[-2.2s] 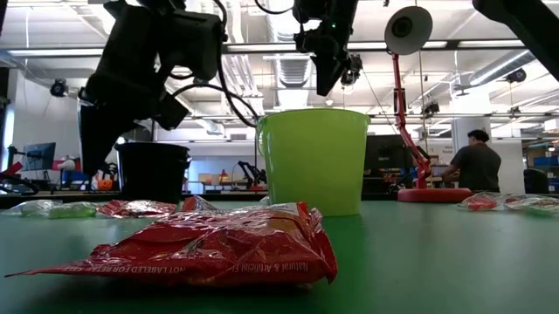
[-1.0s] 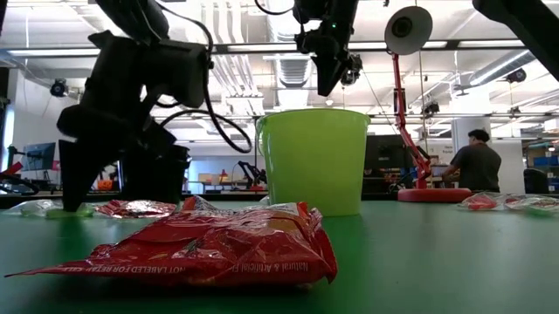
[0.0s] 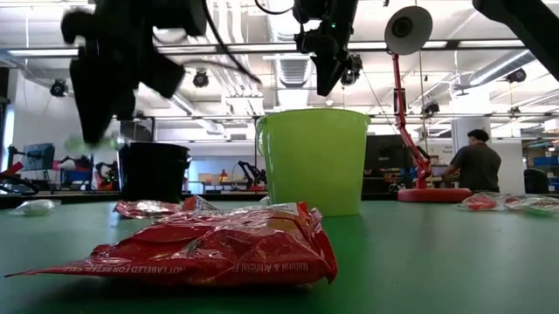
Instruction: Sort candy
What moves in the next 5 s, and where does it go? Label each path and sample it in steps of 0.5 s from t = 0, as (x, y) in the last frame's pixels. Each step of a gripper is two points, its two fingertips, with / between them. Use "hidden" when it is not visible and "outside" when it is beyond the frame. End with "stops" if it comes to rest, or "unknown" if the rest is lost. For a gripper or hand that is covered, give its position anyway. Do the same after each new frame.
green candy in clear wrapper: (94, 144) (24, 35) hidden hidden hidden hidden hidden hidden hidden hidden hidden
robot's left gripper: (90, 145)/(90, 145) (28, 39)/(28, 39) outside outside outside outside outside outside outside outside outside
robot's right gripper: (321, 95)/(324, 96) (321, 95)/(326, 97) (336, 96)/(341, 98) (327, 86)/(333, 91) (325, 67)/(330, 73) outside outside outside outside outside outside

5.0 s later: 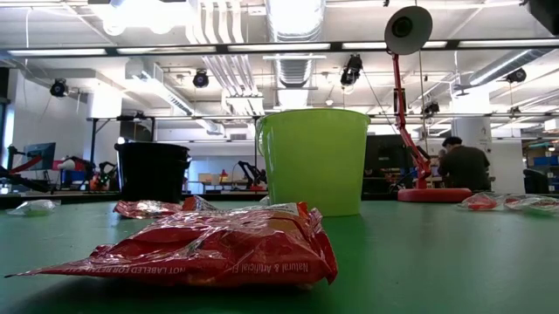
orange candy packet: hidden hidden hidden hidden hidden (487, 37) (376, 54) (338, 71) (329, 85) (325, 94) (321, 104)
robot's left gripper: outside outside outside outside outside outside outside outside (46, 38)/(43, 32) (63, 43)/(61, 38) (62, 43)/(59, 38)
robot's right gripper: outside outside outside outside outside (552, 37)/(552, 37) (360, 50)/(360, 50) (338, 75)/(339, 75) (327, 77)/(327, 77) (324, 110)/(324, 110) (323, 109)/(324, 111)

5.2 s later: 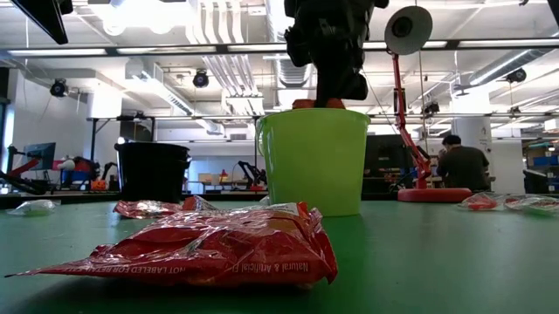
orange candy packet: (319, 107) (321, 105) (320, 104) (314, 106) (310, 108) (304, 106) (288, 102) (288, 102) (306, 112) hidden hidden
robot's left gripper: (62, 43)/(59, 38) (62, 43)/(59, 37) (62, 43)/(59, 37) (62, 42)/(59, 37) (63, 42)/(59, 37) (63, 42)/(59, 37) (63, 41)/(60, 36) (64, 40)/(61, 35) (64, 40)/(61, 35) (64, 40)/(61, 34) (69, 33)/(65, 27)
robot's right gripper: (323, 106)/(324, 108) (325, 103)/(326, 105) (323, 101)/(324, 103) (318, 104)/(318, 106) (315, 107)/(315, 109) (308, 107)/(308, 108) (293, 101)/(293, 102) (291, 101)/(292, 102) (309, 105)/(310, 107) (316, 106)/(321, 117) (309, 103)/(315, 116)

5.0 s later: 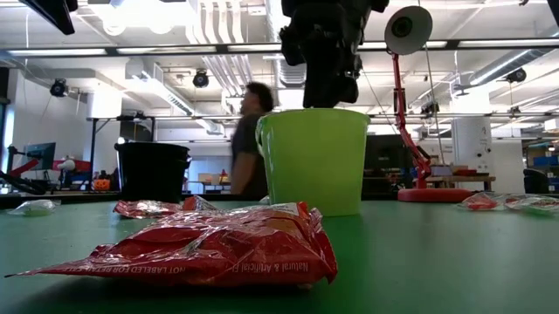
robot's left gripper: (69, 33)/(65, 27) (72, 29)/(68, 21) (81, 28)/(79, 20) (98, 28)/(97, 22) (132, 50)/(134, 47) (150, 62)/(155, 59) (168, 62)/(173, 59) (177, 68)/(183, 65) (188, 51)/(194, 47) (192, 40)/(197, 35) (192, 40)/(197, 35)
robot's right gripper: (309, 103)/(315, 116) (286, 93)/(293, 108) (283, 99)/(291, 110) (286, 102)/(294, 113) (290, 108)/(296, 115) (315, 136)/(322, 139) (320, 163)/(327, 166) (314, 155)/(320, 158) (313, 180)/(324, 183) (312, 196)/(323, 198) (315, 202)/(321, 203)

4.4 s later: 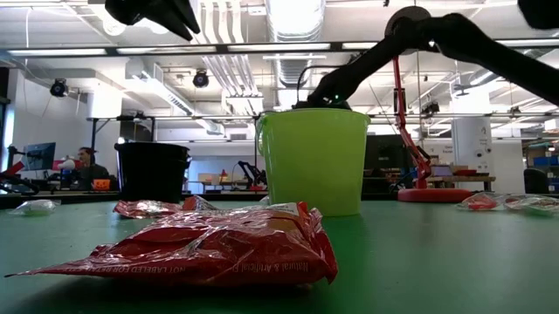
robot's left gripper: (192, 40)/(197, 35) (192, 40)/(197, 35) (192, 40)/(197, 36) (192, 37)/(196, 32) (204, 2)/outside (201, 1)/outside outside outside outside outside outside
robot's right gripper: (312, 192)/(323, 194) (313, 202)/(322, 203) (319, 197)/(319, 197) (311, 148)/(312, 148) (299, 91)/(299, 91) (277, 36)/(277, 37) outside outside outside outside outside

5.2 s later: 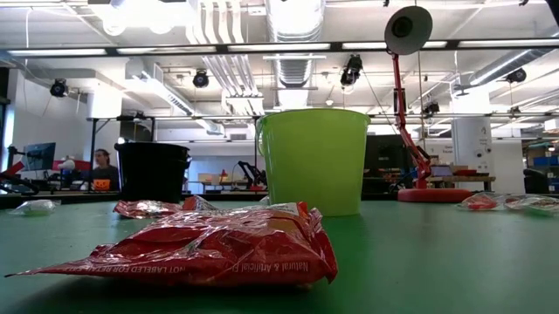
robot's right gripper: outside outside outside outside outside outside outside outside outside/(271, 3) (282, 37)/(276, 67) (293, 82)/(279, 113)

